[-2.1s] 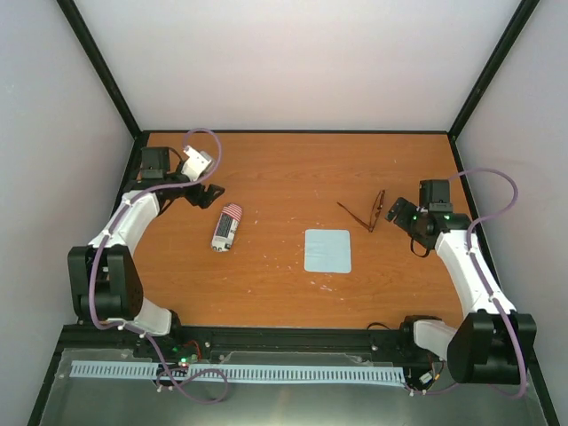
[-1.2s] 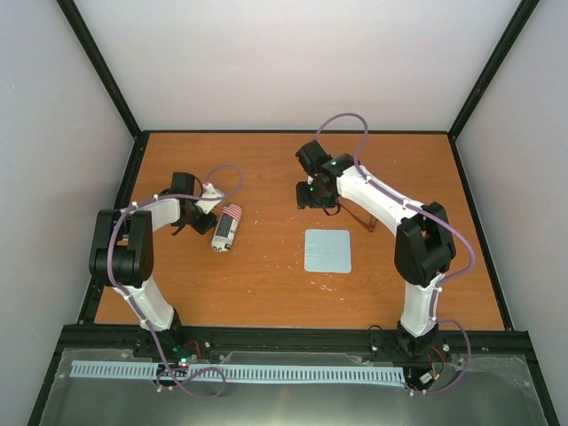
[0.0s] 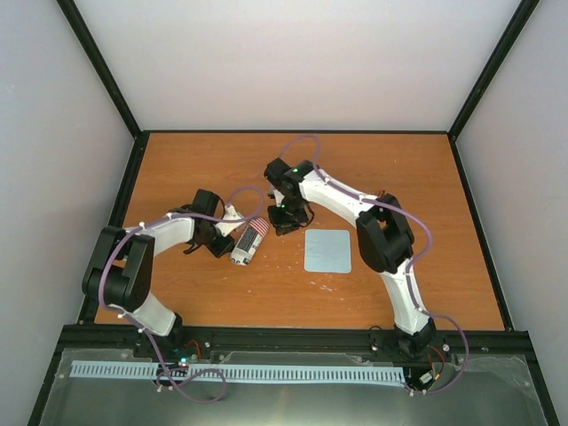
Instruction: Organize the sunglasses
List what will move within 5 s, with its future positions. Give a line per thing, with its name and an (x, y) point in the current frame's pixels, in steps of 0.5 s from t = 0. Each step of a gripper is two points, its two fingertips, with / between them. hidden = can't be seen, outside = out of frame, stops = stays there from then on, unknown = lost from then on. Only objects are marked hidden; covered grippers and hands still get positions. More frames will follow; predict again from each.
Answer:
flag-patterned glasses case: (249, 241) (260, 242) (267, 242) (267, 242) (271, 230) (275, 217) (278, 204) (273, 197) (269, 196) (267, 194) (268, 183)
robot's left gripper: (229, 244)/(234, 249) (248, 238)/(251, 242) (222, 224)/(243, 240) (198, 211)/(224, 223) (199, 212)/(224, 223) (200, 212)/(225, 223) (216, 198)/(230, 206) (247, 179)/(261, 193) (249, 177)/(262, 192) (250, 179)/(262, 196) (243, 192)/(255, 208)
robot's right gripper: (278, 234)/(282, 233) (268, 236)/(285, 232) (260, 236)/(281, 228) (260, 247)/(281, 238) (262, 247)/(282, 238) (263, 250)/(279, 242) (266, 236)/(283, 232) (263, 205)/(275, 207) (262, 201)/(273, 204) (263, 201)/(275, 204) (268, 194)/(279, 197)

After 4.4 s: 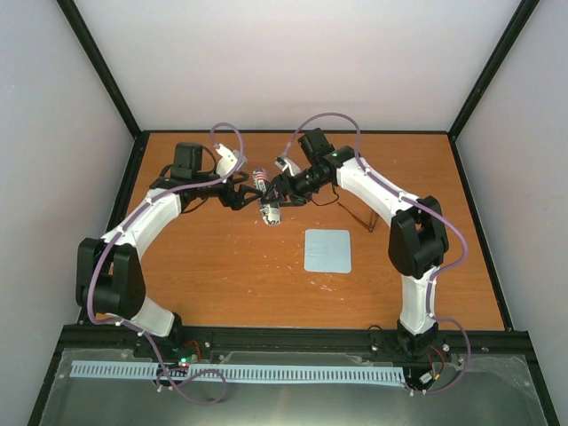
flag-patterned glasses case: (266, 196) (268, 186) (269, 176) (265, 183) (262, 189) (274, 193) (288, 198) (295, 201) stops
robot's left gripper: (249, 179)/(262, 195) (248, 184)/(259, 201) (243, 192)/(254, 205) (252, 188)/(255, 199) (253, 184)/(256, 194) (254, 189)/(257, 198) (230, 183)/(247, 195) (225, 184)/(244, 198) (258, 188)/(275, 204) (283, 189)/(303, 206) (287, 201)/(307, 217)
robot's right gripper: (263, 200)/(275, 203) (267, 203)/(279, 206) (267, 182)/(276, 184) (266, 186)/(276, 188) (259, 196)/(269, 197) (264, 201)/(275, 202) (278, 205)/(295, 208) (284, 205)/(302, 209) (294, 199)/(321, 208) (335, 180)/(357, 194) (338, 183)/(359, 197)

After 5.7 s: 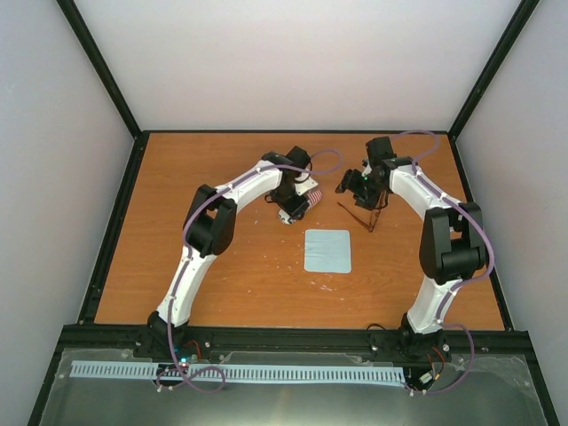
flag-patterned glasses case: (300, 206) (304, 187) (309, 165) (310, 159) (308, 157) (305, 164) (303, 170) (302, 174) (301, 175) (299, 166) (296, 159)
robot's left gripper: (287, 208)/(299, 218) (292, 192)/(300, 193) (309, 177)/(307, 176) (310, 172)/(305, 171) (309, 171)/(305, 170) (308, 172)/(305, 173) (297, 171)/(299, 176) (288, 171)/(292, 176) (282, 176)/(287, 182) (282, 178)/(285, 180) (288, 174)/(290, 175)
robot's right gripper: (337, 190)/(356, 203) (335, 170)/(346, 179) (317, 151)/(319, 156) (319, 148)/(316, 152) (310, 151)/(309, 154) (304, 159)/(306, 162) (305, 164)/(308, 168) (308, 167)/(313, 171) (307, 168)/(312, 172) (306, 153)/(311, 157) (302, 151)/(307, 155)

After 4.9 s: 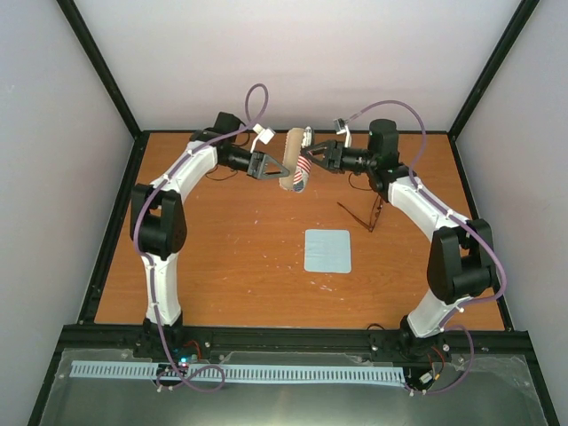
flag-patterned glasses case: (296, 160) (296, 158) (291, 159) (280, 169) (273, 190) (279, 197) stops
robot's left gripper: (287, 173)/(288, 174) (290, 176)/(291, 176) (288, 167)/(288, 168) (260, 177)/(261, 178) (260, 180)/(260, 182) (263, 182)/(263, 184) (263, 183)/(264, 202) (268, 158)/(273, 177) (311, 209)/(315, 223) (309, 215)/(314, 228) (307, 216)/(312, 229)
robot's right gripper: (302, 152)/(307, 155) (302, 150)/(307, 153) (300, 149)/(309, 155) (346, 163)/(369, 174) (347, 166)/(372, 176) (347, 168)/(372, 177) (346, 172)/(371, 181) (352, 189)/(369, 193) (342, 235)/(354, 236) (343, 234)/(354, 235) (341, 235)/(347, 235)

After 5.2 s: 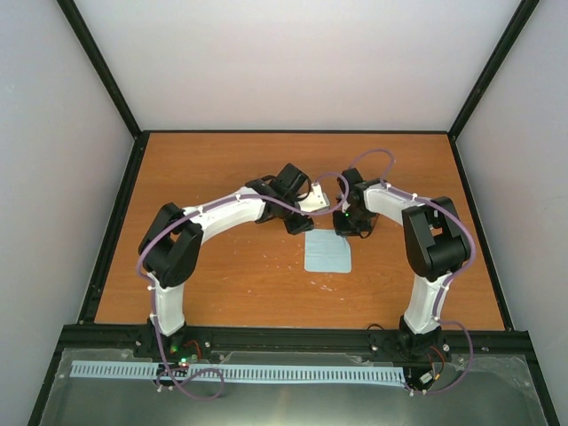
light blue cleaning cloth: (328, 251) (328, 251) (328, 250) (328, 251) (328, 252) (329, 246) (329, 240) (329, 237) (329, 242) stops
robot's left gripper: (306, 215)/(311, 228) (305, 226)/(312, 237) (306, 227)/(311, 235) (308, 227)/(310, 231) (310, 232)/(310, 232) (310, 230)/(310, 230) (311, 215)/(311, 215) (311, 215)/(311, 215) (311, 235)/(311, 235) (309, 241)/(309, 241) (309, 241)/(309, 241)

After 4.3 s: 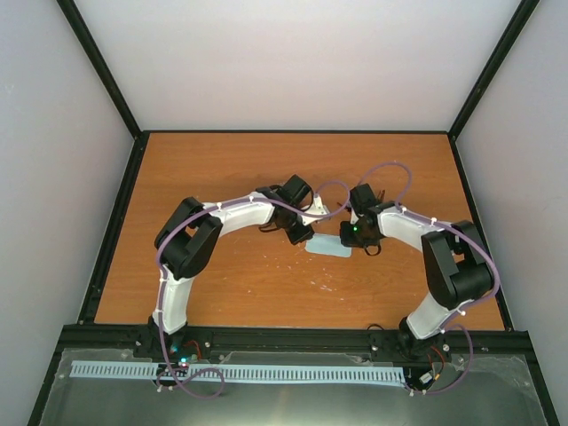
robot's left gripper: (311, 238)/(311, 238) (309, 241)/(309, 241) (307, 242)/(308, 244) (306, 247)/(308, 250) (304, 230)/(306, 232) (300, 214)/(302, 216) (301, 216)/(303, 219) (302, 229)/(304, 233) (308, 237)/(311, 241) (310, 240)/(310, 240) (308, 238)/(308, 238)
robot's right gripper: (345, 241)/(350, 241) (339, 242)/(346, 243) (338, 246)/(344, 247) (339, 252)/(348, 253) (341, 241)/(358, 243) (343, 244)/(358, 245) (347, 242)/(349, 242) stops

